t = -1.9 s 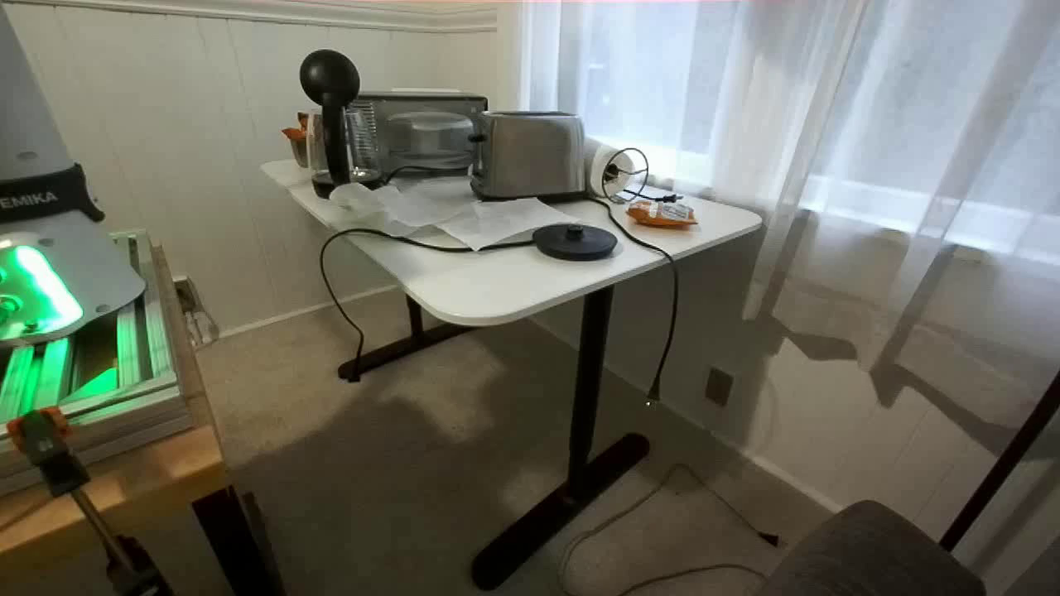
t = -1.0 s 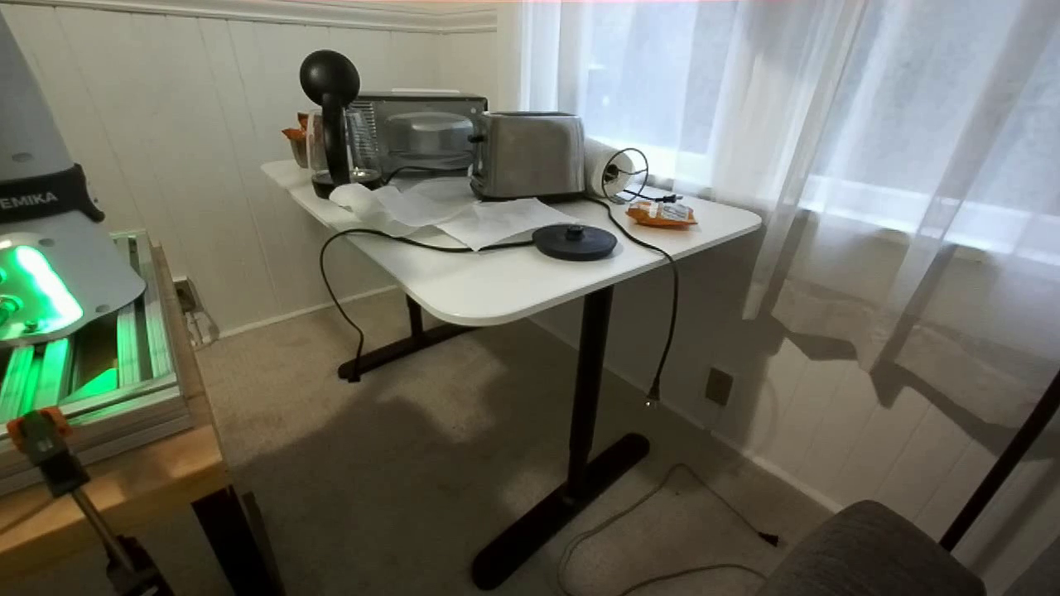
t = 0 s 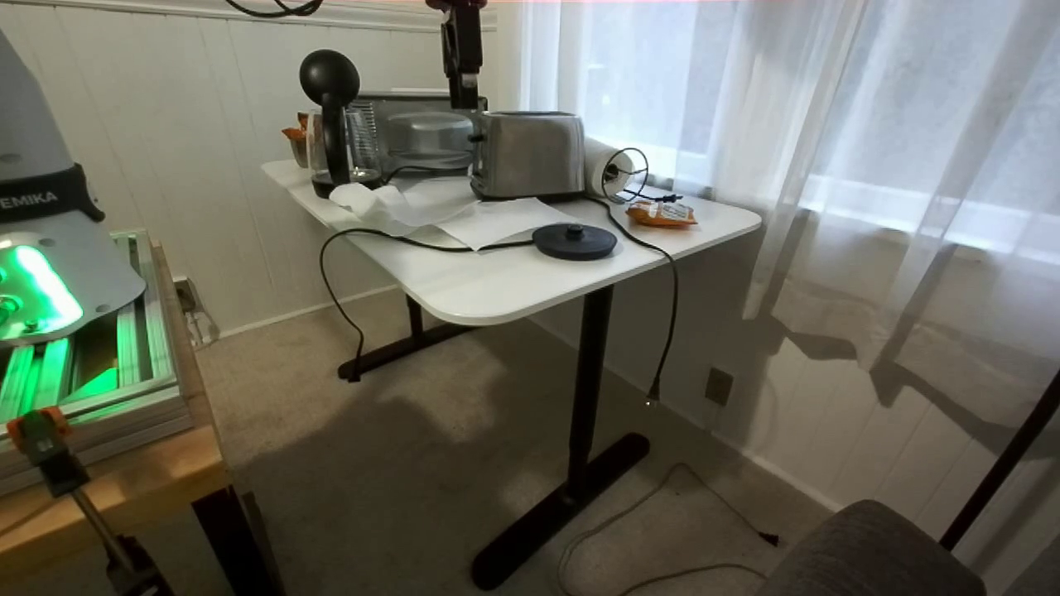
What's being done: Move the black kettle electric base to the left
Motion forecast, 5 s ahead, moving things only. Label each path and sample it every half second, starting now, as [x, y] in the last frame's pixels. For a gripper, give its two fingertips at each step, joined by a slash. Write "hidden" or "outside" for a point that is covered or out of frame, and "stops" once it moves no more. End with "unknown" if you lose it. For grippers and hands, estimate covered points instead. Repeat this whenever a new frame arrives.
gripper: [471, 108]/[461, 109] [478, 115]/[469, 114] [520, 186]/[515, 178] [537, 239]/[530, 227] [536, 254]/[530, 240] [535, 254]/[529, 239] [525, 255]/[516, 242] [524, 254]/[514, 241] [544, 250]/[535, 236] [551, 245]/[545, 229] [547, 244]/[544, 227]

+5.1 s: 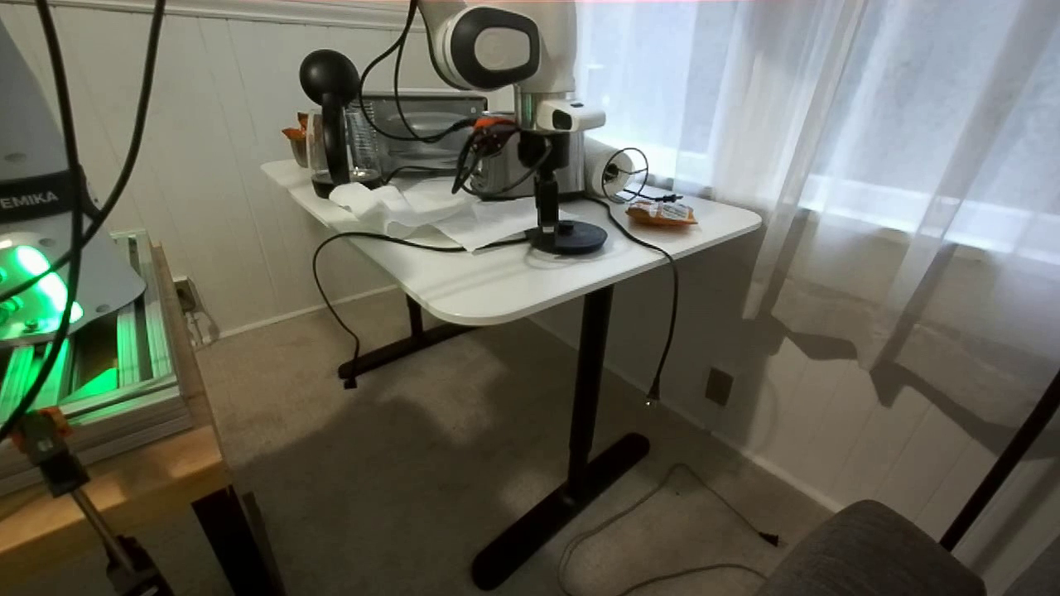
black round kettle base: [568, 238] [568, 238] [578, 245] [586, 248] stops
gripper: [548, 245]/[544, 227] [545, 252]/[542, 234] [554, 256]/[552, 240] [563, 262]/[564, 247] [561, 248]/[558, 234] [541, 246]/[538, 234] [532, 250]/[525, 237] [539, 259]/[530, 246] [543, 261]/[536, 252] stops

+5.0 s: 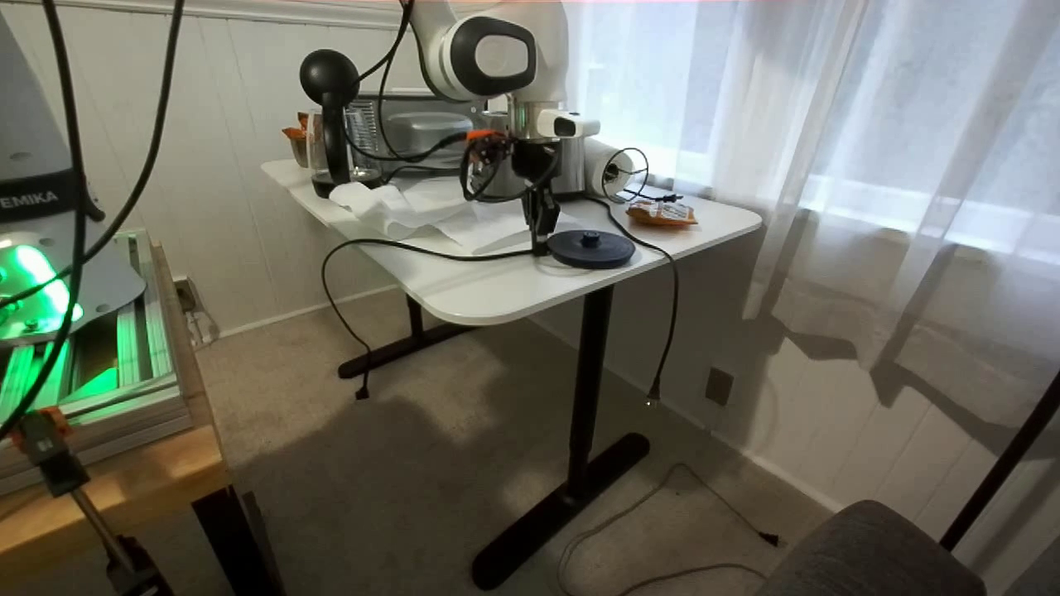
black round kettle base: [591, 248] [586, 225] [561, 195] [513, 168] [468, 163] [444, 164] [441, 164] [407, 172] [405, 160] [415, 157] [429, 173]
gripper: [540, 254]/[539, 253] [544, 233]/[543, 232] [530, 194]/[528, 194] [481, 171]/[479, 171] [419, 163]/[416, 164] [418, 159]/[415, 160] [418, 158]/[415, 159] [389, 167]/[387, 168] [396, 155]/[393, 156] [416, 153]/[413, 154] [427, 167]/[425, 168]

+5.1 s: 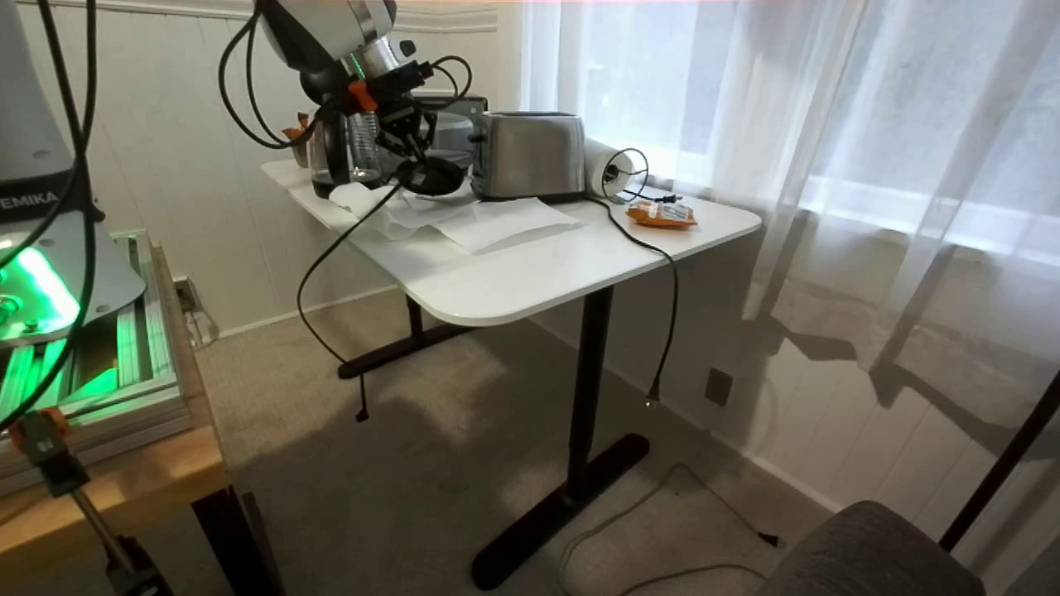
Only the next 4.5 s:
gripper: [429, 167]/[426, 169] [439, 175]/[436, 176] [436, 196]/[434, 197] [431, 200]/[429, 201] [437, 195]/[428, 199] [443, 184]/[415, 197] [437, 163]/[401, 177] [418, 137]/[380, 150] [388, 124]/[347, 132] [375, 115]/[335, 121]

